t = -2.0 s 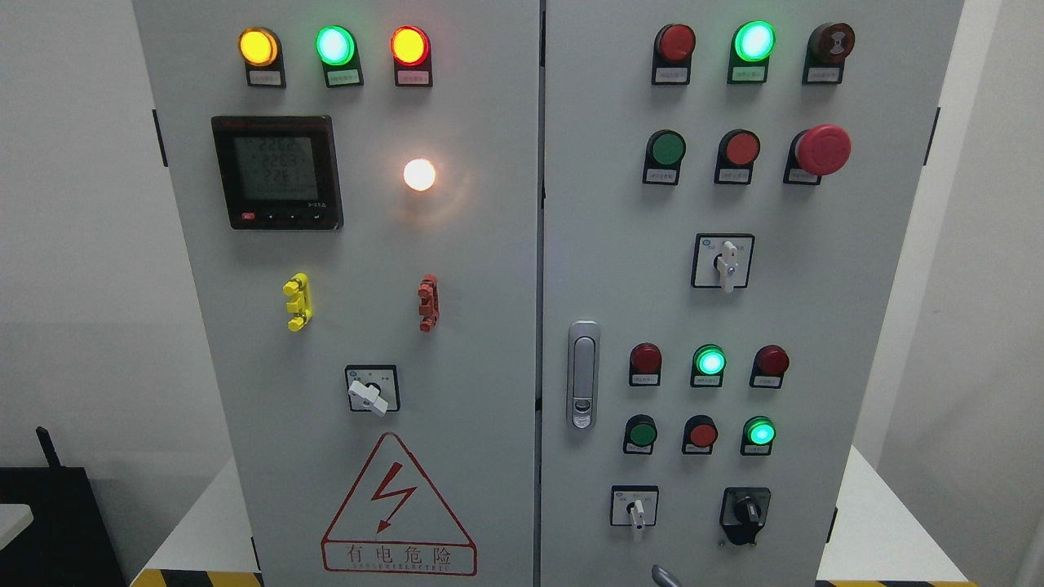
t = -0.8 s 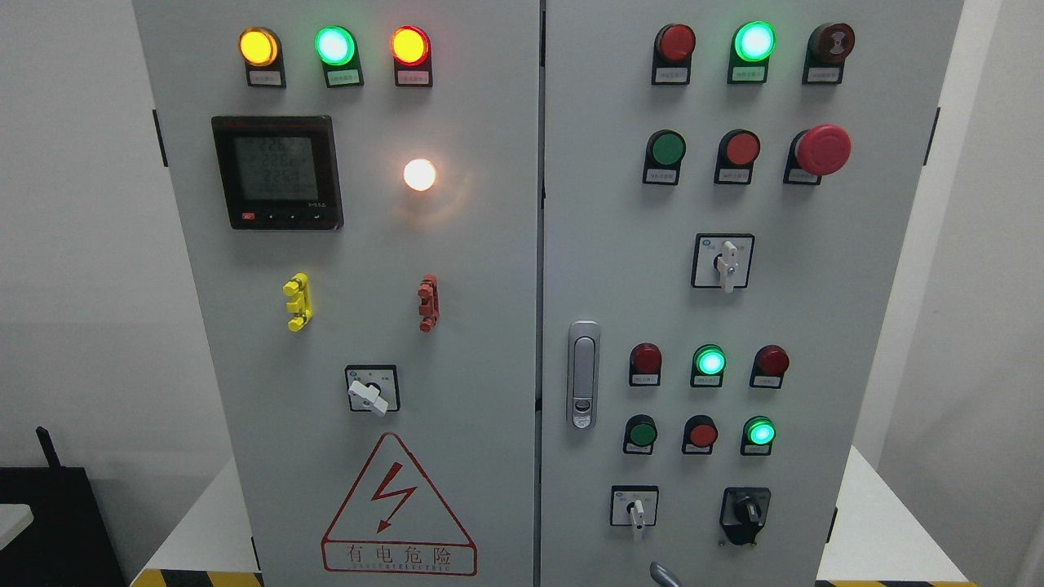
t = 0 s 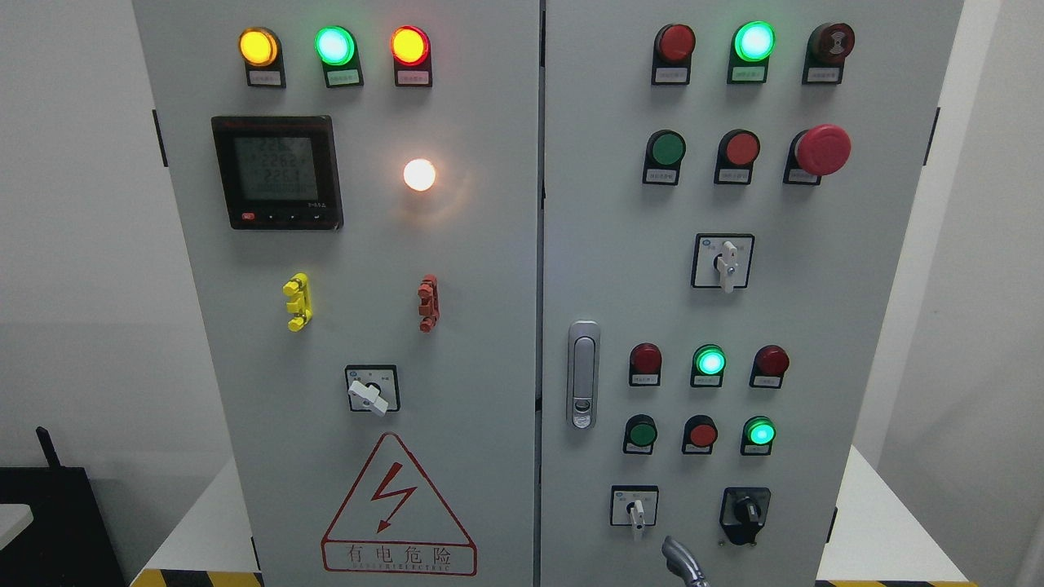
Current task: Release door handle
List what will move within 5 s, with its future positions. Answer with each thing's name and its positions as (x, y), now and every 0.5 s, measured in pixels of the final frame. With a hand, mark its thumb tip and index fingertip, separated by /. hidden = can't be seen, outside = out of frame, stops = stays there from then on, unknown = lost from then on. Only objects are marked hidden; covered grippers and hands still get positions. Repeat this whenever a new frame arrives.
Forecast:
robot hand: (620, 585)/(667, 541) (608, 585)/(666, 515) (584, 585)/(627, 491) (566, 566)/(603, 469) (558, 551)/(583, 455) (559, 530)/(582, 432) (555, 515)/(581, 421) (556, 512)/(581, 419) stops

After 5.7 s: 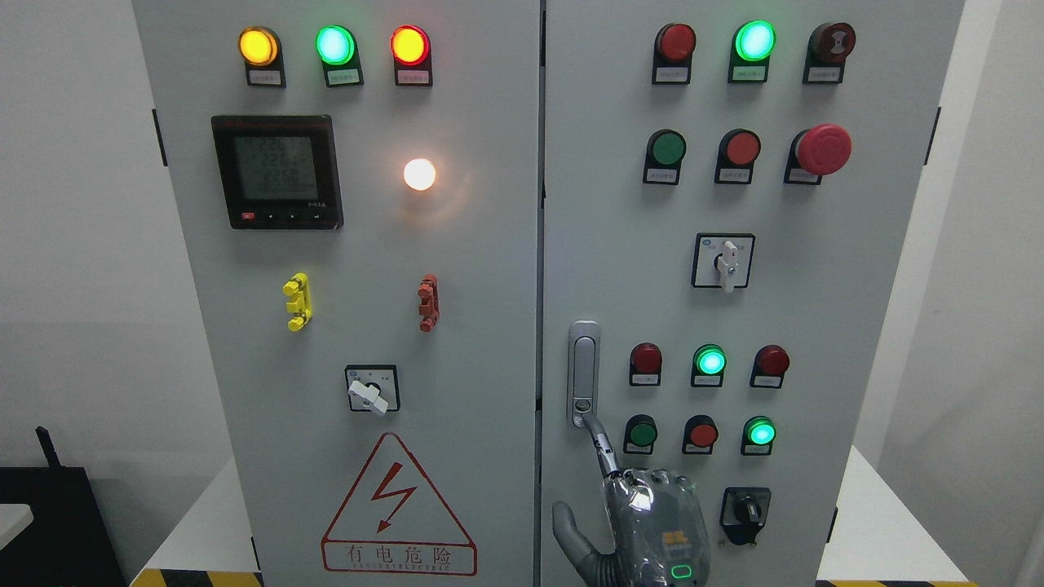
robot hand: (559, 505)/(586, 416) (559, 506)/(585, 417) (557, 509)/(583, 418) (557, 511)/(582, 419) (556, 514)/(581, 419) (556, 515)/(582, 420) (556, 515)/(582, 421) (557, 514)/(583, 421) (558, 510)/(585, 419) (558, 506)/(587, 432) (558, 502)/(587, 476)

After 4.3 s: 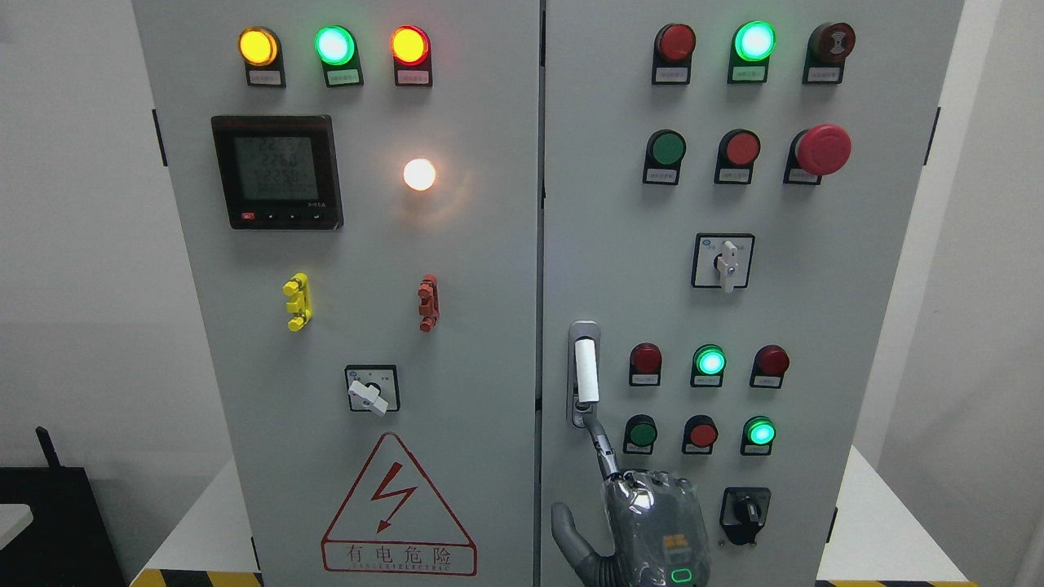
robot hand: (558, 507)/(587, 416) (558, 503)/(587, 459) (557, 500)/(590, 498) (555, 496)/(605, 518) (556, 462)/(612, 489) (561, 439)/(615, 467) (561, 425)/(615, 453) (562, 416)/(615, 444) (563, 411)/(613, 440) (565, 404)/(614, 433) (570, 401)/(617, 431)

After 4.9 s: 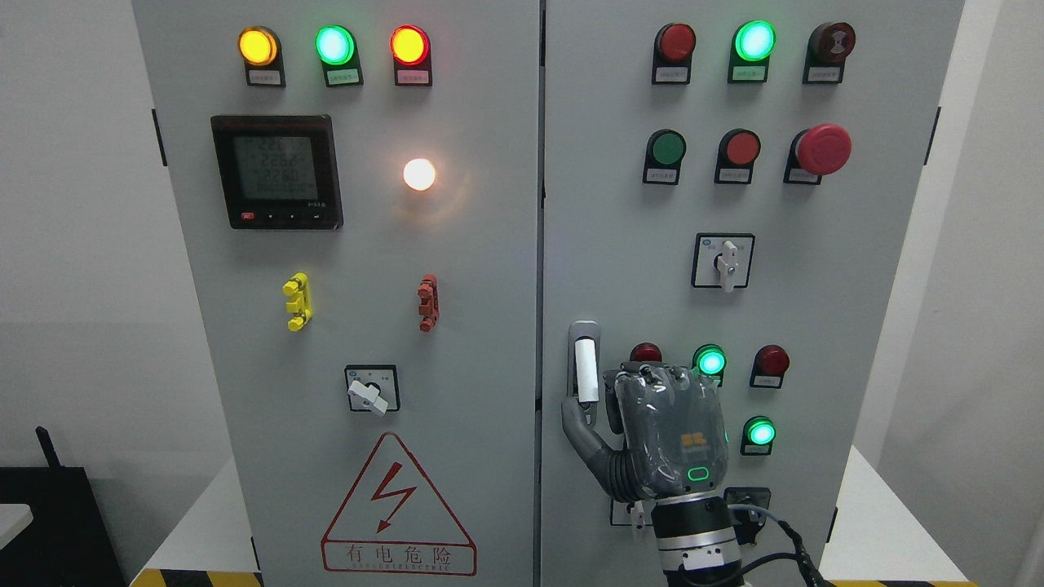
silver door handle: (587, 370) (589, 370) (592, 369) (595, 369) (599, 367) (600, 366) (602, 364) stops
robot hand: (569, 401)/(617, 430) (574, 400)/(620, 432) (581, 396)/(625, 434) (587, 393)/(631, 437) (595, 391)/(638, 437) (599, 389)/(643, 432) (603, 387)/(646, 428) (606, 385)/(647, 425) (610, 383)/(650, 421) (614, 380)/(653, 417) (617, 378)/(656, 414)

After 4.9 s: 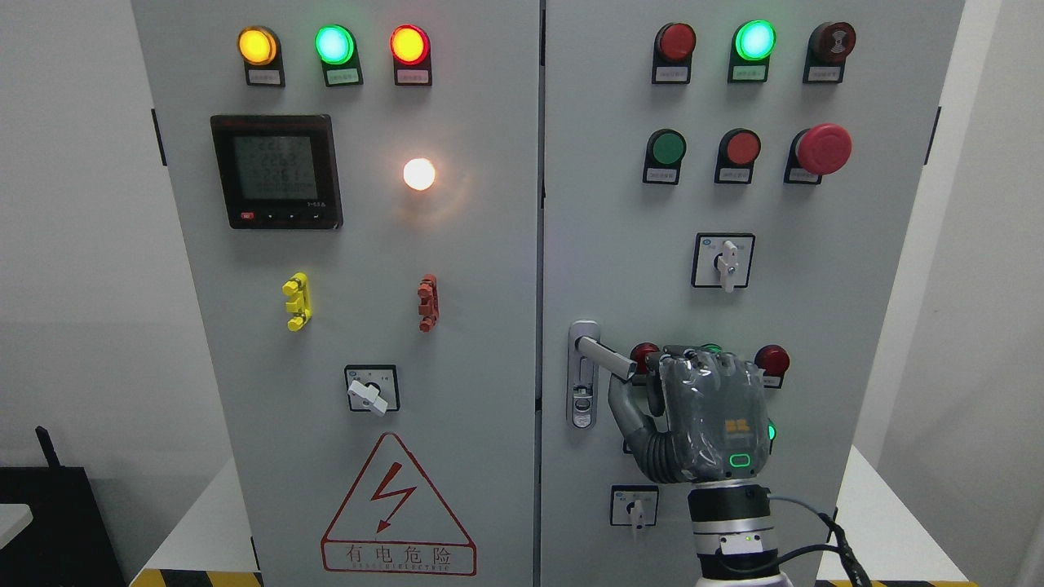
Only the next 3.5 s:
robot hand: (617, 378)/(656, 414) (618, 376)/(658, 411) (620, 373)/(659, 410) (620, 384)/(658, 423) (641, 433)/(676, 460) (656, 475)/(681, 459) (667, 492)/(695, 414) (674, 496)/(715, 395)

